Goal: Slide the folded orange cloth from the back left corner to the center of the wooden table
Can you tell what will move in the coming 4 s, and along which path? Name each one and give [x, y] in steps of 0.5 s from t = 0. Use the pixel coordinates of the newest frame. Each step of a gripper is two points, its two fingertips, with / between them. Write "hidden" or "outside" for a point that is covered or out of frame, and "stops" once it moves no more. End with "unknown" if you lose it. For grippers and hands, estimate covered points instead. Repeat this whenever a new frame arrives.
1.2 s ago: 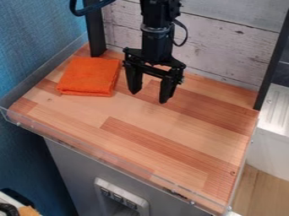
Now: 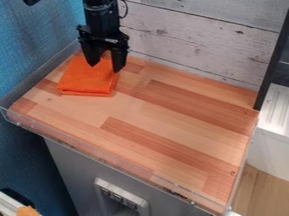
folded orange cloth: [89, 76] [89, 76] [89, 76] [99, 81] [115, 89] [130, 98] [141, 108] [149, 115] [153, 121]
black robot gripper: [93, 66]/[116, 73] [91, 70]/[106, 74] [90, 75]/[96, 76] [99, 82]/[103, 82] [117, 91]/[121, 92] [133, 101]/[137, 102] [143, 111]/[148, 112] [148, 113]/[155, 115] [140, 107]/[158, 113]

